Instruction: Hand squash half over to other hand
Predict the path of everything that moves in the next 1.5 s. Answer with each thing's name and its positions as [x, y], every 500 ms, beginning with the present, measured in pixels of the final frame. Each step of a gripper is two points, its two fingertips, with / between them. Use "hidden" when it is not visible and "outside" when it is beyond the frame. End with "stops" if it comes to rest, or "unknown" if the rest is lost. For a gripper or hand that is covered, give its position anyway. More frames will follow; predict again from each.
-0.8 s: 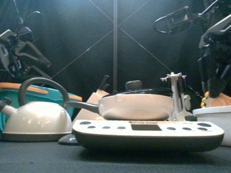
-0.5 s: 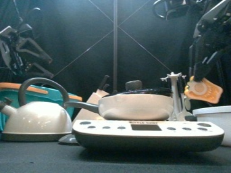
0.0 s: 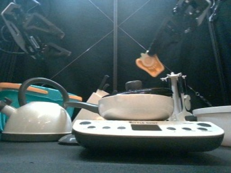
orange toy squash half: [150, 65] [142, 61] [134, 58] [127, 55]
left gripper: [64, 35]/[70, 53] [90, 38]/[92, 56] [116, 41]/[114, 59] [136, 43]/[131, 61]
right gripper: [150, 56]/[147, 54] [143, 52]/[140, 51] [137, 49]/[134, 48] [131, 47]/[128, 46]

